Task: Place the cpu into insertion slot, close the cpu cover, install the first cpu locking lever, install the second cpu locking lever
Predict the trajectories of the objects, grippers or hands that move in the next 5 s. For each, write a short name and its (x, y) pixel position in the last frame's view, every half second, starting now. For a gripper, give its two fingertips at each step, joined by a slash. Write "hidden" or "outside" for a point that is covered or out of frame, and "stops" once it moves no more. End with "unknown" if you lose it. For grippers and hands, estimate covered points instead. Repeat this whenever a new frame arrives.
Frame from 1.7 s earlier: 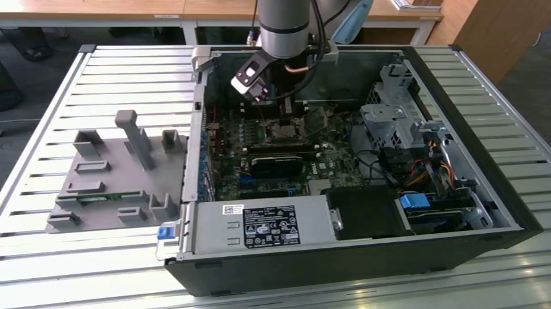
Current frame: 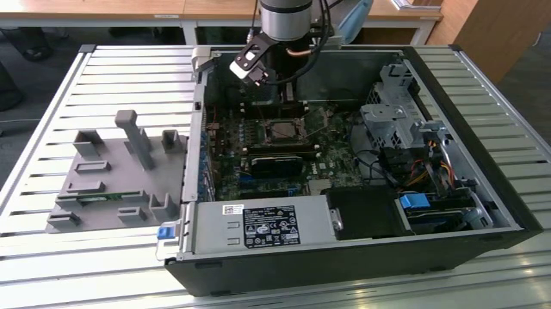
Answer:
gripper: (289, 128)/(289, 128) (290, 131)/(289, 130) (292, 133)/(292, 132) (298, 131)/(298, 131) (299, 128)/(299, 128) (302, 128)/(302, 128) (303, 125)/(303, 125) (306, 124)/(306, 124) (310, 124)/(309, 124) (316, 124)/(315, 124) (320, 124)/(320, 123)

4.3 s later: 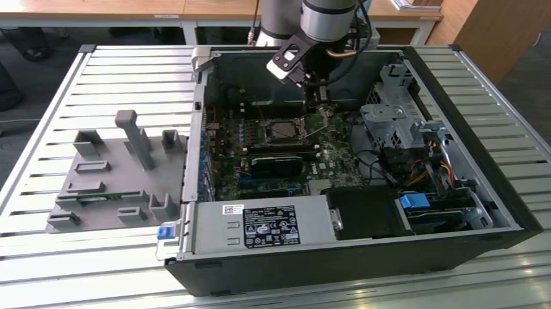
gripper: (313, 124)/(313, 124) (319, 124)/(319, 124) (322, 123)/(322, 123) (325, 122)/(325, 122) (327, 122)/(327, 122) (329, 122)/(329, 122) (332, 121)/(332, 121) (334, 121)/(334, 121) (336, 121)/(336, 121) stops

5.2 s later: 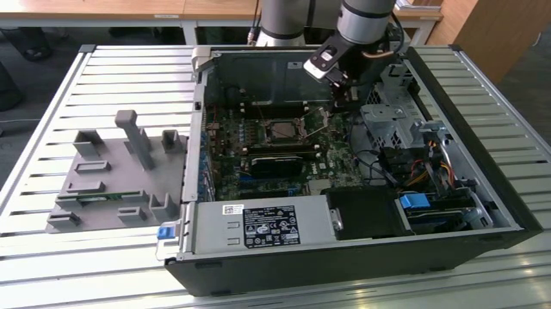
gripper: (339, 121)/(339, 121) (340, 122)/(340, 122) (339, 123)/(339, 123) (339, 124)/(339, 124) (338, 125)/(338, 125) (336, 126)/(336, 125) (332, 126)/(332, 126) (327, 127)/(327, 127) (325, 127)/(325, 127) stops

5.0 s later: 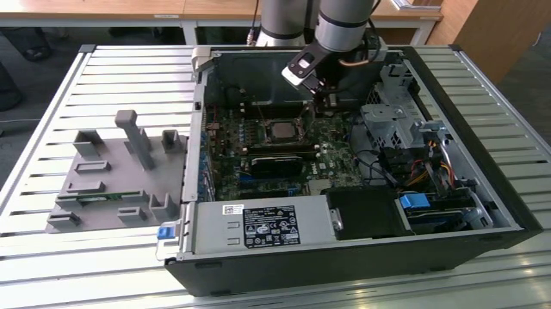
metal CPU socket cover: (307, 118) (305, 118) (303, 118) (302, 118) (299, 120) (294, 123) (290, 126) (285, 129) stops
gripper: (321, 128)/(321, 127) (319, 128)/(319, 128) (316, 128)/(316, 128) (314, 128)/(314, 128) (312, 129)/(312, 128) (310, 129)/(310, 129) (309, 129)/(309, 129) (307, 130)/(307, 129) (305, 130)/(305, 130) (300, 131)/(300, 130) (294, 131)/(294, 131)

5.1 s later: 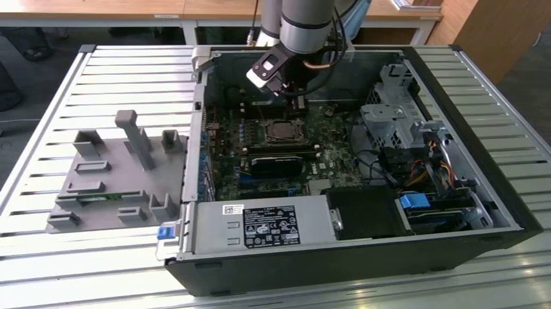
gripper: (294, 131)/(294, 131) (292, 132)/(292, 131) (291, 132)/(291, 131) (291, 132)/(291, 132) (291, 132)/(290, 131) (291, 131)/(291, 130) (291, 128)/(291, 128) (291, 126)/(291, 126) (291, 122)/(291, 122) (291, 118)/(291, 117) (291, 117)/(291, 117)

